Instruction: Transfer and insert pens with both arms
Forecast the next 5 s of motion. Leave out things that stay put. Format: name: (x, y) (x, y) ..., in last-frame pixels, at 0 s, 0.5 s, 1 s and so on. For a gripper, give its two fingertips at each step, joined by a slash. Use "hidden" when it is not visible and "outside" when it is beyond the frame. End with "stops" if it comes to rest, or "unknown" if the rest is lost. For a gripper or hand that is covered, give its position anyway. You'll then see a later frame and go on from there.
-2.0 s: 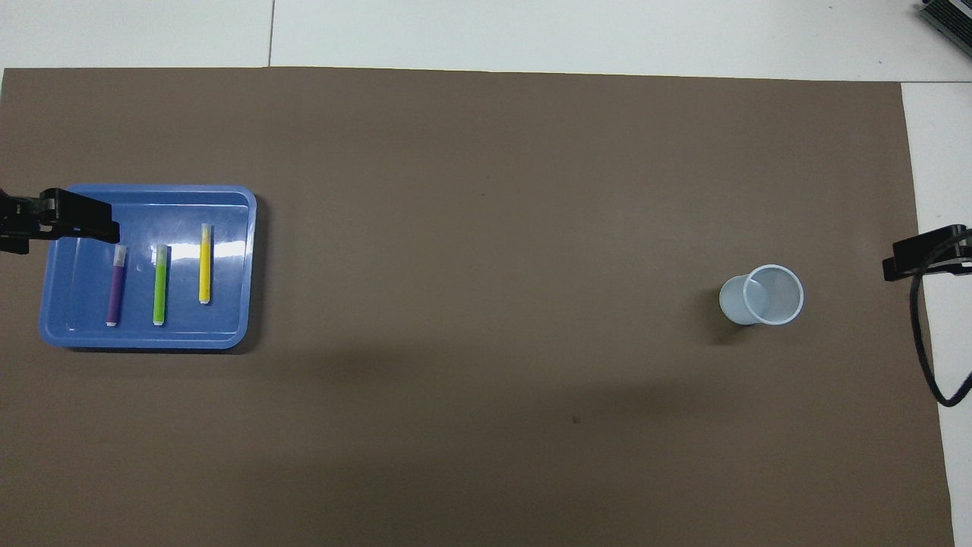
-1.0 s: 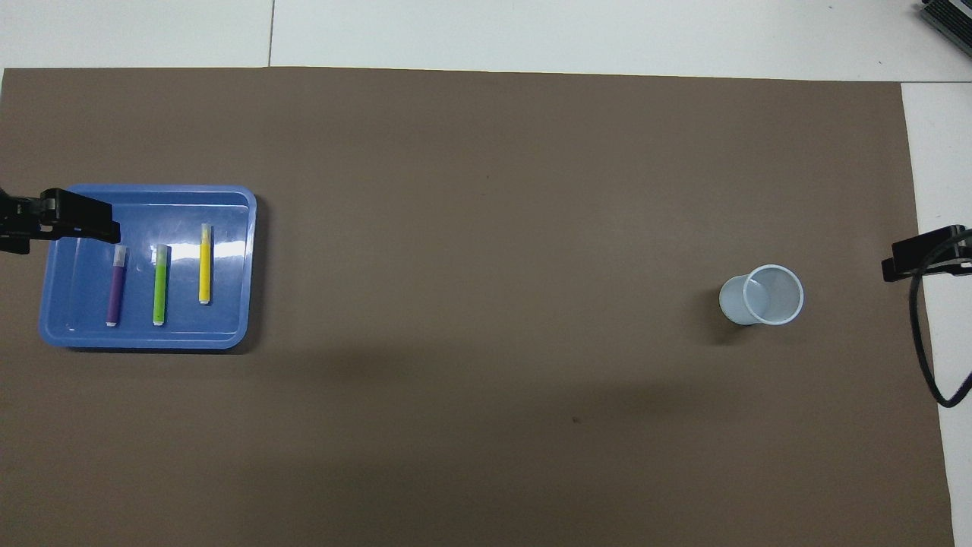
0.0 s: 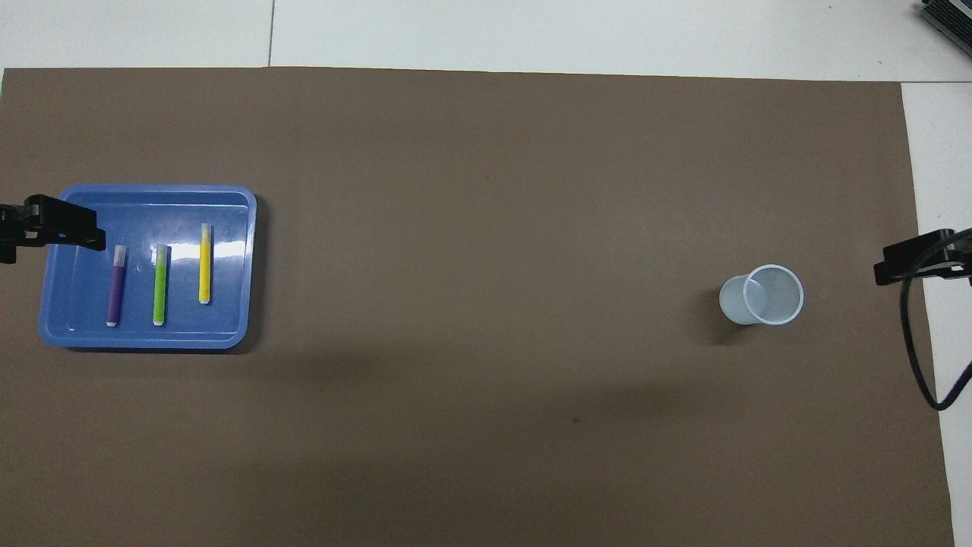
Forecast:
robot's left gripper: (93, 246)/(10, 258) (119, 250)/(44, 261) (141, 249)/(73, 257) (165, 234)/(102, 240) (185, 221)/(127, 228) (198, 219)/(144, 224) (205, 218)/(153, 223) (212, 216)/(161, 220) (216, 216)/(166, 220) (222, 227)/(177, 231) (222, 229)/(181, 233)
robot's right gripper: outside/(884, 276) (950, 286)/(866, 285) (936, 290)/(855, 289) (908, 290)/(828, 292) (872, 290)/(796, 294) (848, 294)/(776, 298) (836, 298)/(765, 304) stops

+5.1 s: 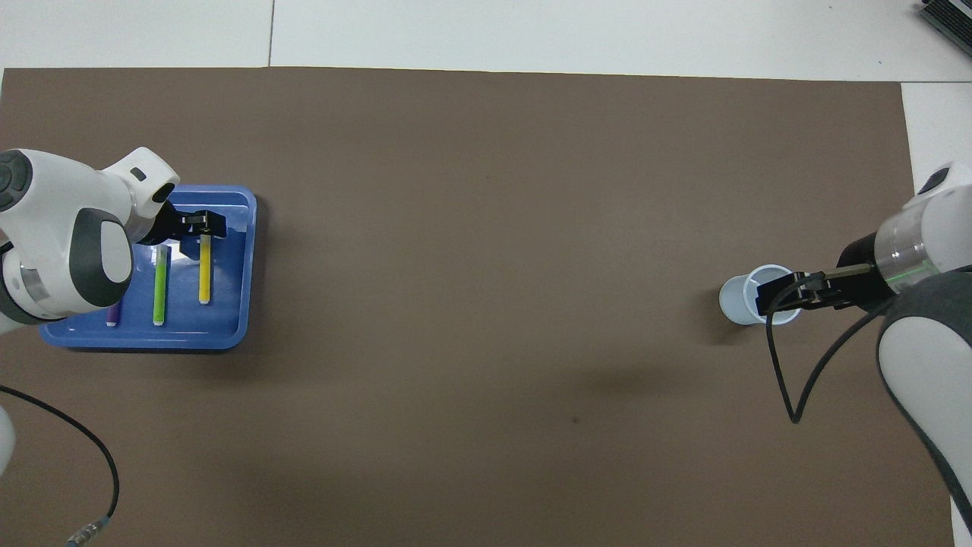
yellow pen: (205, 264) (205, 264) (204, 264) (204, 264) (203, 263) (195, 259) (183, 249) (193, 219) (195, 179) (221, 125) (307, 110)
robot's left gripper: (222, 229)/(181, 232) (214, 229)/(193, 231) (210, 229)/(200, 230) (210, 229)/(200, 230) (210, 230)/(201, 230) (203, 226)/(194, 226) (186, 214)/(176, 216) (181, 186)/(174, 193) (167, 150)/(163, 160) (192, 116)/(193, 128) (276, 107)/(279, 119)
robot's right gripper: (833, 301)/(763, 306) (833, 301)/(762, 307) (833, 302)/(762, 307) (827, 302)/(757, 308) (827, 302)/(757, 308) (827, 302)/(757, 308) (827, 302)/(757, 308) (822, 302)/(753, 309) (810, 296)/(748, 315) (767, 269)/(721, 300) (721, 242)/(684, 273)

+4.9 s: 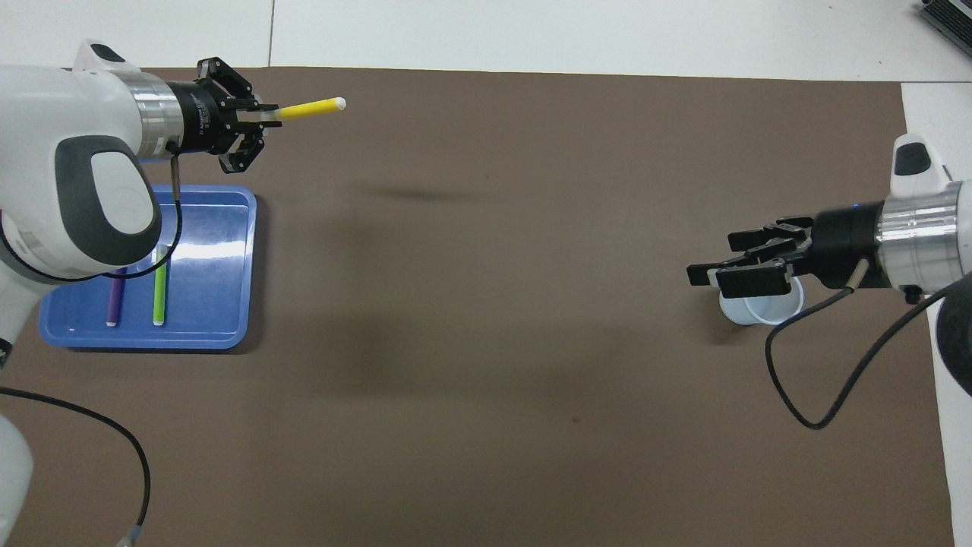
yellow pen: (302, 111) (335, 103) (356, 110) (370, 139) (388, 187) (390, 188) (388, 185) (386, 182) (389, 187) (395, 198) (400, 207)
robot's left gripper: (269, 108)/(272, 120) (308, 110)/(312, 122) (325, 126)/(331, 137) (349, 173)/(356, 184) (355, 199)/(362, 210) (357, 201)/(364, 212) (357, 201)/(364, 212) (356, 202)/(364, 212) (356, 203)/(364, 213) (368, 208)/(377, 219) (375, 219)/(383, 229)
robot's right gripper: (729, 244)/(691, 274) (652, 233)/(609, 247) (609, 218)/(564, 208) (583, 210)/(539, 187) (569, 218)/(524, 195) (544, 229)/(501, 197) (563, 207)/(507, 186) (523, 167)/(479, 121) (454, 187)/(407, 139) (426, 190)/(377, 150) (418, 188)/(365, 150)

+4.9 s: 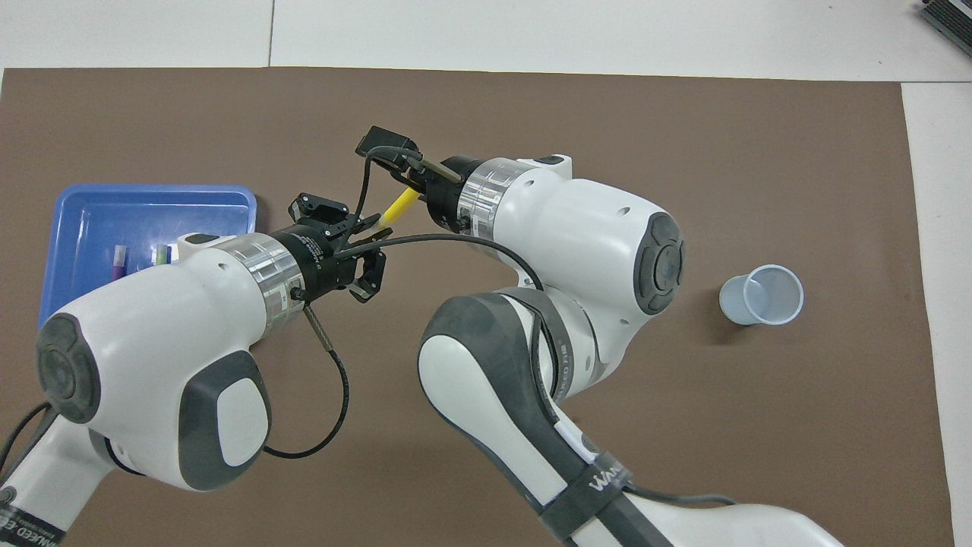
yellow pen: (399, 207) (404, 210) (407, 211) (407, 210) (418, 215) (425, 221) (425, 225) (424, 225) (424, 225) (430, 228) (431, 229)
robot's left gripper: (375, 218)/(383, 228) (378, 224)/(387, 234) (377, 228)/(385, 239) (380, 231)/(389, 241) (384, 235)/(392, 246) (390, 239)/(398, 250) (389, 242)/(397, 252) stops
robot's right gripper: (416, 187)/(364, 147) (433, 201)/(377, 169) (461, 230)/(401, 205) (482, 219)/(425, 192) (488, 214)/(429, 186) (486, 218)/(427, 191) (472, 232)/(427, 213) (473, 224)/(430, 205) (467, 219)/(435, 205) (462, 217)/(437, 206) (457, 216)/(437, 207)

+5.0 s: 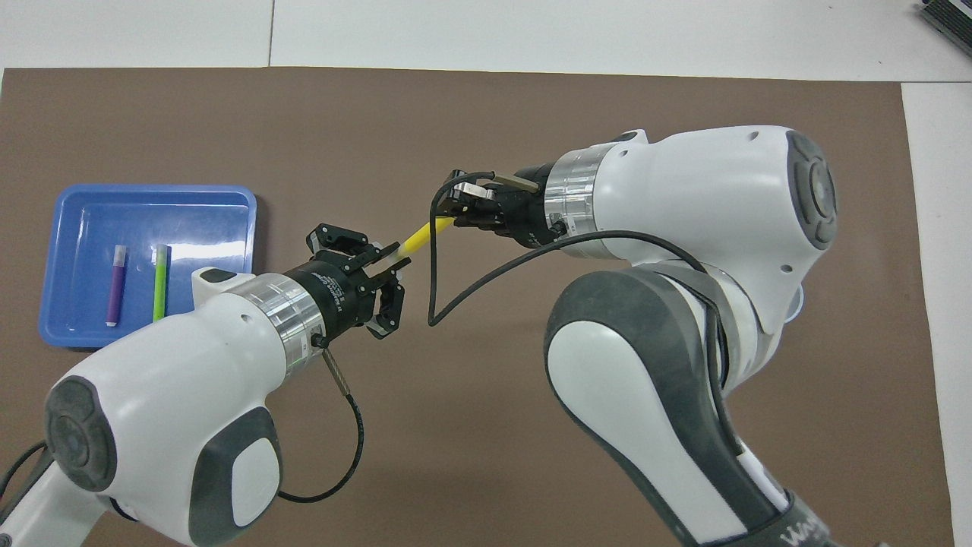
yellow pen: (431, 229) (431, 228) (431, 228) (431, 228) (486, 243) (584, 255) hidden hidden hidden hidden (759, 290)
robot's left gripper: (393, 247)/(401, 258) (394, 247)/(402, 258) (394, 247)/(402, 258) (382, 234)/(408, 271) (365, 222)/(408, 286) (346, 217)/(359, 288) (293, 241)/(270, 302) (242, 269)/(196, 311) (216, 283)/(161, 306) (199, 287)/(144, 297) (176, 273)/(122, 281)
robot's right gripper: (457, 216)/(437, 207) (451, 210)/(439, 204) (451, 210)/(439, 204) (455, 205)/(443, 199) (496, 216)/(483, 214) (612, 229)/(600, 233) (717, 218)/(706, 226) (765, 232)/(756, 241) (765, 247)/(757, 256) (768, 262)/(759, 270) (795, 250)/(756, 288)

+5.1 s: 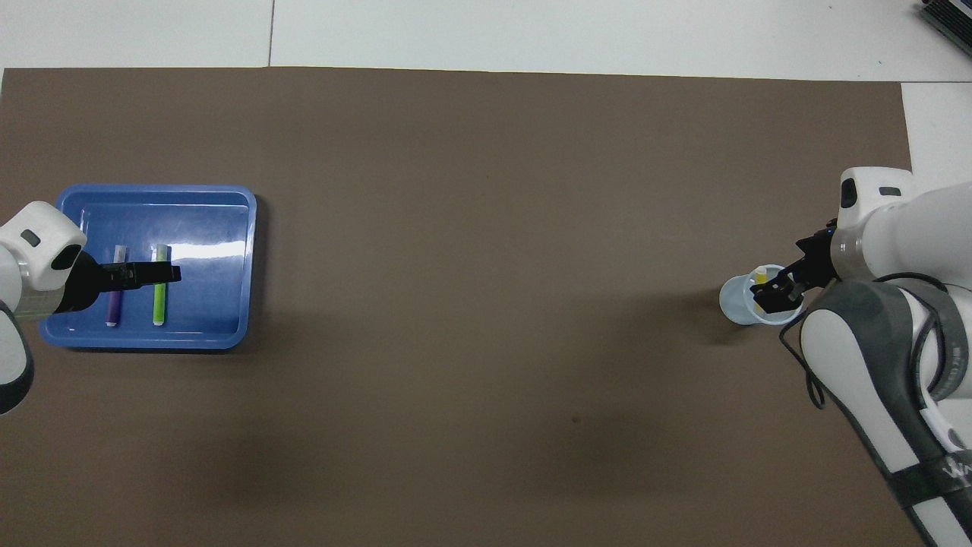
robot's left gripper: (174, 271)/(120, 279) (167, 262)/(112, 269) (163, 251)/(109, 257) (166, 243)/(119, 248) (175, 241)/(129, 246) (177, 242)/(135, 246) (175, 242)/(139, 245) (173, 243)/(145, 245) (164, 243)/(153, 243) stops
robot's right gripper: (800, 248)/(758, 289) (811, 225)/(764, 273) (757, 236)/(699, 265) (683, 267)/(621, 261) (668, 274)/(607, 256) (682, 262)/(627, 227) (674, 258)/(625, 212) (675, 255)/(626, 209) stops

